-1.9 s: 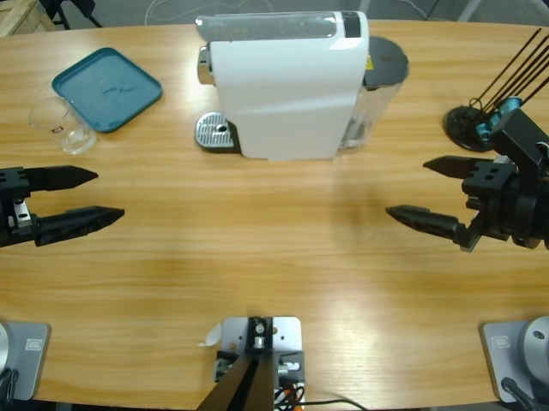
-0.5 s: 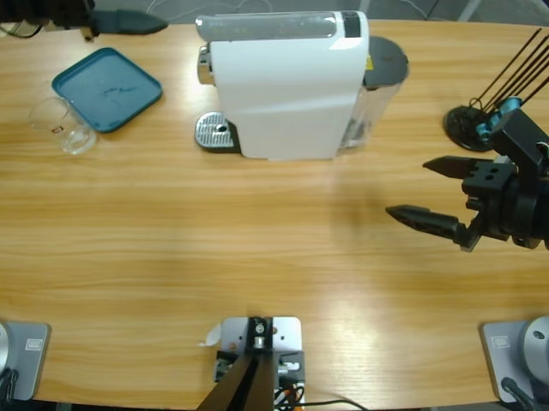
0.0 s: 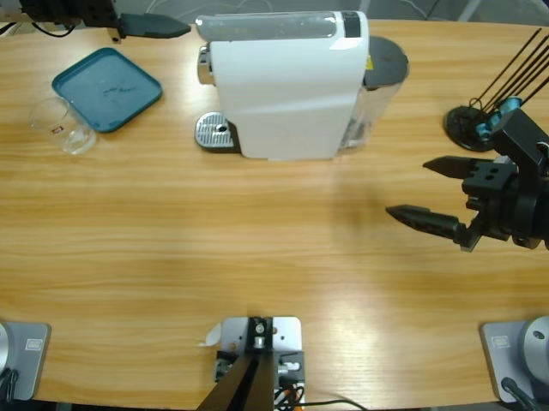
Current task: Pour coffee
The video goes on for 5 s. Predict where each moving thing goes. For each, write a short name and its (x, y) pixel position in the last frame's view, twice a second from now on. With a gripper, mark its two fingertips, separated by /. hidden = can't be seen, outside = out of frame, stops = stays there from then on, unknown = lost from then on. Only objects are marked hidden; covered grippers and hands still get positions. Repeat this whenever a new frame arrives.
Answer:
silver coffee machine lid: (266, 27) (266, 27) (266, 27) (280, 19) (294, 12) (325, 9) (329, 9) stops
left gripper: (190, 27)/(191, 29) (194, 29)/(196, 32) (199, 30)/(201, 33) outside outside outside outside outside (20, 104)/(21, 108) stops
right gripper: (423, 165)/(385, 210) (423, 165)/(385, 209) (423, 165)/(385, 209) (423, 165)/(385, 209) (422, 165)/(385, 210) (422, 165)/(385, 210) (447, 144)/(412, 175) (508, 116)/(488, 130) (516, 97)/(504, 105) (501, 93)/(489, 104) (505, 93)/(491, 106)

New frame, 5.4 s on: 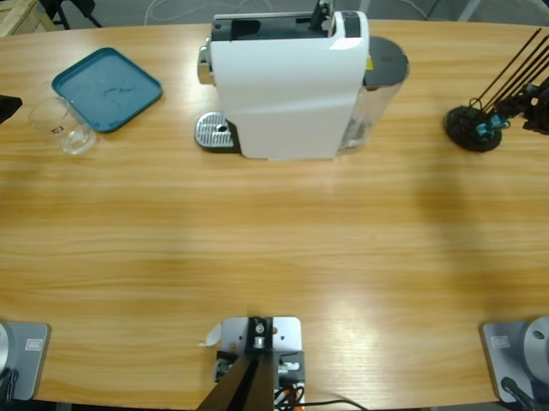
left gripper: (21, 98)/(22, 103) (21, 100)/(24, 104) (21, 100)/(24, 104) (23, 100)/(25, 104) (26, 103)/(28, 107) (29, 105)/(31, 109) stops
right gripper: (511, 93)/(494, 106) (516, 86)/(498, 108) (510, 84)/(497, 105) outside (532, 92)/(517, 102) (515, 91)/(500, 101) (501, 90)/(488, 102) (505, 89)/(488, 106) (501, 87)/(492, 109) (505, 85)/(497, 107) outside

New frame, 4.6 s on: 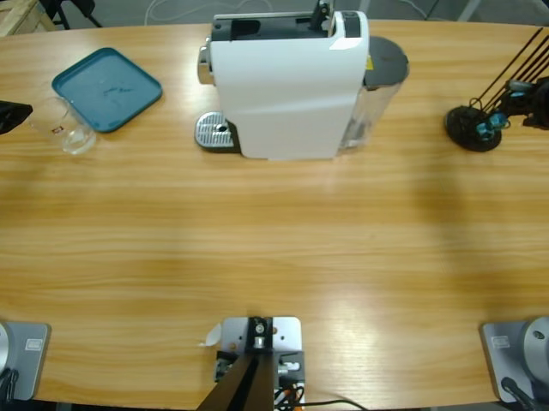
blue coffee capsule: (516, 98) hidden hidden (340, 55) (236, 72) (213, 12) (234, 17) (235, 17) (235, 18) (238, 18) hidden
left gripper: (31, 105)/(33, 110) (33, 106)/(34, 110) (42, 113)/(45, 117) (35, 101)/(83, 134) (30, 102)/(78, 136) stops
right gripper: (507, 84)/(498, 106) outside outside (335, 28)/(327, 92) (237, 53)/(242, 95) (218, 4)/(222, 33) (238, 12)/(240, 38) (238, 12)/(241, 38) (238, 13)/(241, 38) (241, 13)/(244, 38) (244, 16)/(245, 38)

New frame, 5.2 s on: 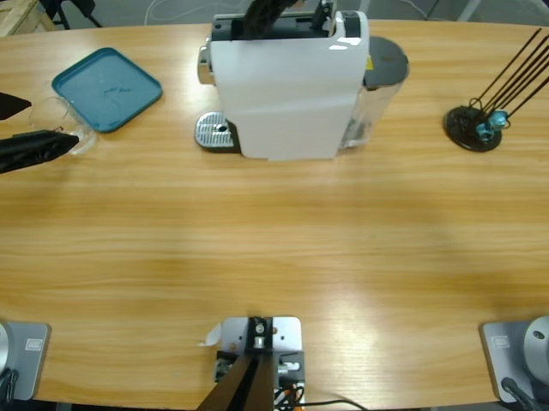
silver coffee machine lid: (331, 9) (331, 9) (331, 9) (331, 9) (323, 9) (317, 9) (312, 9) (299, 12) (283, 14) (268, 17) (267, 21)
right gripper: (244, 19)/(244, 38) outside outside outside outside outside outside outside outside (187, 20)/(193, 27) outside

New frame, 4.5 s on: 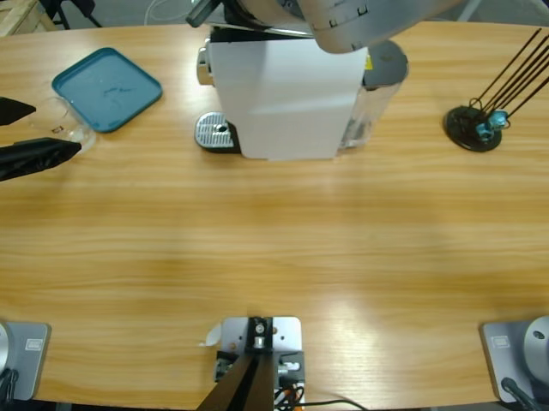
clear glass cup: (63, 126) (63, 126) (63, 126) (63, 126) (63, 126) (63, 126) (63, 126) (65, 126) (70, 126) (93, 125) (132, 89)
left gripper: (37, 109)/(81, 146) (34, 107)/(79, 143) (32, 106)/(77, 140) (33, 107)/(73, 135) (41, 110)/(66, 128) (48, 113)/(60, 122) (57, 115)/(65, 120) (67, 115)/(78, 121) (79, 116)/(92, 122) (100, 119)/(113, 125) (125, 76)/(156, 102)
right gripper: (187, 20)/(193, 27) outside outside outside outside (522, 141)/(470, 198) (523, 141)/(471, 196) (524, 140)/(472, 193) (526, 138)/(473, 191) (529, 136)/(477, 189) (542, 132)/(490, 187)

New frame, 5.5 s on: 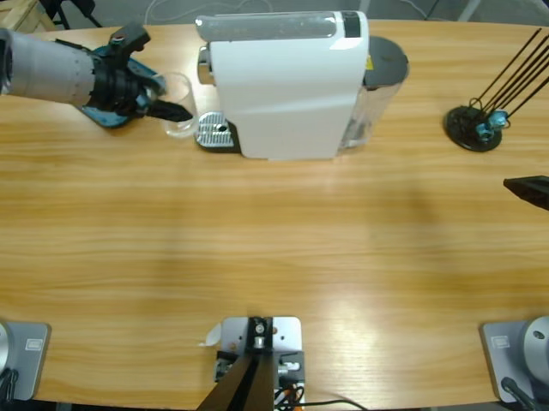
clear glass cup: (175, 104) (202, 110) stops
left gripper: (172, 92)/(193, 116) (196, 96)/(217, 121) (202, 100)/(226, 130) (201, 100)/(224, 131) (127, 88)/(160, 123) (54, 76)/(97, 116) (22, 66)/(74, 99) (22, 66)/(74, 99) (22, 66)/(74, 99) (23, 67)/(74, 100) (24, 70)/(75, 102)
right gripper: (547, 128)/(504, 182) (547, 127)/(505, 180) (547, 127)/(505, 180) (547, 126)/(506, 179) (536, 66)/(493, 117) (523, 7)/(479, 56) outside (356, 0)/(358, 2) (351, 6)/(353, 10) (347, 10)/(350, 15) outside

